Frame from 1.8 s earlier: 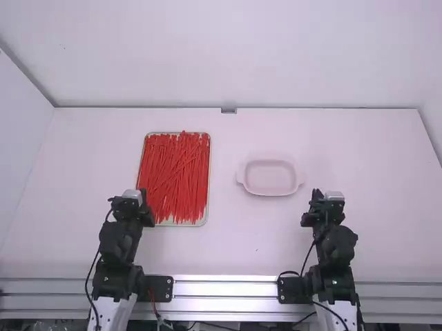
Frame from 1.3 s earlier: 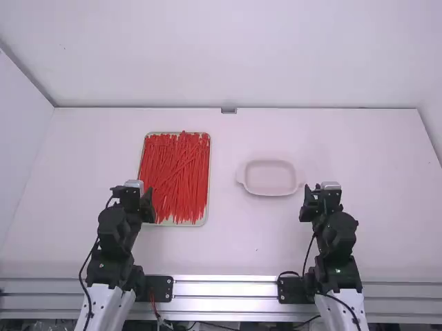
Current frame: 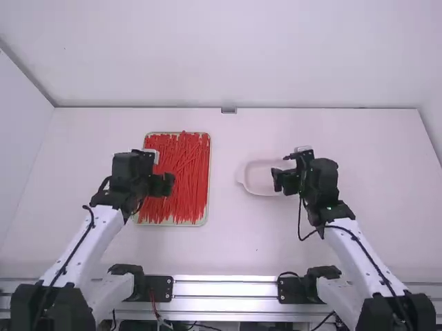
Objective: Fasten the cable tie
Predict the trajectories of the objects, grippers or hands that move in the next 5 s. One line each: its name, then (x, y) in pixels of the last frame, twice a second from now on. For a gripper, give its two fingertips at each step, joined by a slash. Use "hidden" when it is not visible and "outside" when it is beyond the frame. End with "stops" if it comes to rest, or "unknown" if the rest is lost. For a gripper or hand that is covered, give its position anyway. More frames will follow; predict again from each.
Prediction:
robot's left gripper: (149, 177)/(175, 178) (146, 163)/(174, 166) (148, 154)/(176, 160) (164, 141)/(187, 153) (175, 139)/(193, 154) (182, 145)/(197, 160) (189, 146)/(196, 154) (192, 152)/(197, 158) stops
robot's right gripper: (272, 170)/(298, 165) (265, 168)/(292, 162) (254, 171)/(280, 160) (256, 170)/(282, 160) (259, 169)/(286, 159) stops

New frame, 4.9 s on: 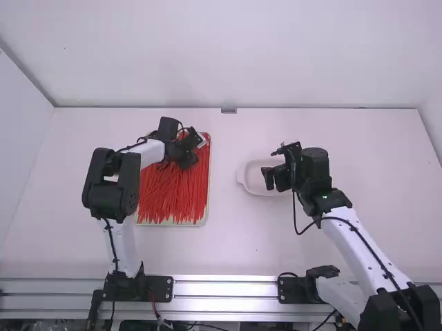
robot's left gripper: (193, 156)/(198, 161) (193, 155)/(197, 159) (193, 157)/(195, 158) (193, 157)/(195, 159) (193, 151)/(194, 152) (192, 146)/(194, 148) (192, 146)/(195, 149) (191, 148)/(196, 153) (192, 151)/(198, 157) stops

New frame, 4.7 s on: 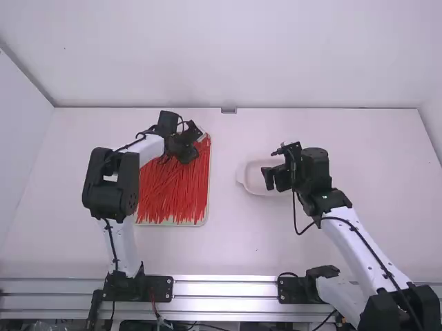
red cable tie: (168, 177) (168, 177) (168, 177) (168, 177) (168, 177) (168, 177) (168, 177) (167, 176) (166, 171) (164, 161) (161, 148)
robot's left gripper: (192, 149)/(199, 155) (193, 149)/(199, 156) (194, 150)/(200, 156) (194, 150)/(199, 155) (195, 151)/(198, 155) (196, 152)/(198, 154) (196, 152)/(197, 153) (196, 153)/(196, 153) (196, 144)/(197, 144) (196, 126)/(196, 127) (193, 109)/(193, 109)

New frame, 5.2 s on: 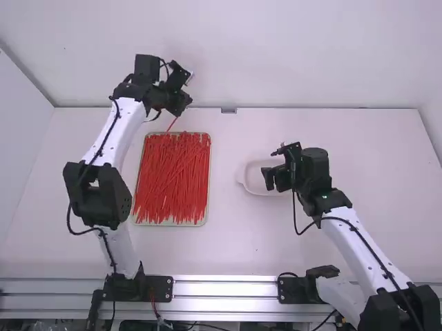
red cable tie: (160, 143) (158, 131) (154, 123) (141, 124) (129, 126) (138, 144) (156, 155) (179, 158) (197, 158) (210, 159) (212, 159)
robot's left gripper: (190, 99)/(191, 99) (183, 82)/(184, 83) (177, 74)/(178, 74) (150, 56)/(151, 57) (133, 65)/(134, 65) (139, 97)/(140, 97) (154, 119)/(155, 119) (179, 116)/(180, 116) (195, 113)/(195, 113) (209, 117)/(209, 117) (209, 117)/(210, 117)
robot's right gripper: (262, 169)/(289, 161) (261, 167)/(289, 158) (256, 150)/(283, 143) (256, 148)/(283, 143) (247, 151)/(274, 142) (233, 154)/(258, 142) (219, 151)/(244, 135) (203, 159)/(227, 138) (205, 155)/(229, 136) (200, 149)/(221, 134) (209, 141)/(209, 141)

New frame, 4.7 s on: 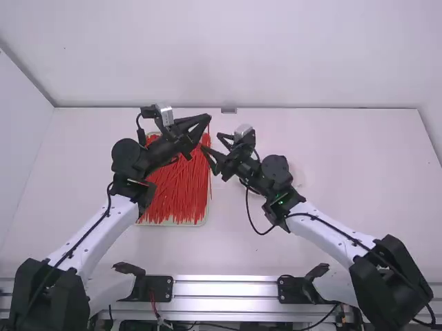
red cable tie: (210, 159) (214, 159) (229, 150) (247, 148) (242, 148) (236, 146) (232, 144) (231, 142) (233, 140) stops
robot's left gripper: (209, 117)/(209, 117) (209, 117)/(210, 118) (206, 115)/(214, 123) (194, 109)/(211, 129) (203, 100)/(214, 132) (219, 92)/(218, 128) (230, 103)/(227, 124) (229, 104)/(227, 123) (230, 104)/(226, 125) (239, 112)/(235, 128) (238, 111)/(236, 121)
robot's right gripper: (203, 146)/(217, 136) (209, 142)/(209, 142) (223, 138)/(223, 138) (240, 137)/(240, 137) (239, 138)/(239, 138) (231, 137)/(231, 137) (225, 136)/(225, 136) (225, 135)/(225, 135) (228, 133)/(228, 133) stops

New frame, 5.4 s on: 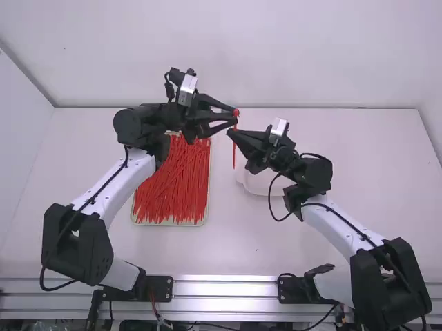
red cable tie: (235, 139) (233, 139) (234, 139) (235, 140) (232, 139) (224, 135) (217, 131) (211, 133) (211, 142) (215, 148) (217, 148)
robot's left gripper: (238, 113)/(237, 120) (240, 117)/(240, 120) (240, 119)/(240, 119) (240, 119)/(240, 119) (238, 116)/(238, 116) (219, 97)/(219, 97) (217, 89)/(217, 89) (212, 87)/(212, 87) (218, 98)/(218, 98) (219, 101)/(219, 101) (227, 105)/(227, 105)
robot's right gripper: (229, 131)/(229, 131) (228, 131)/(228, 131) (230, 132)/(230, 132) (230, 132)/(230, 132) (232, 135)/(237, 123) (234, 138)/(248, 116) (219, 155)/(234, 124) (231, 179)/(234, 141) (235, 184)/(235, 152) (223, 180)/(225, 159) (219, 179)/(221, 160)

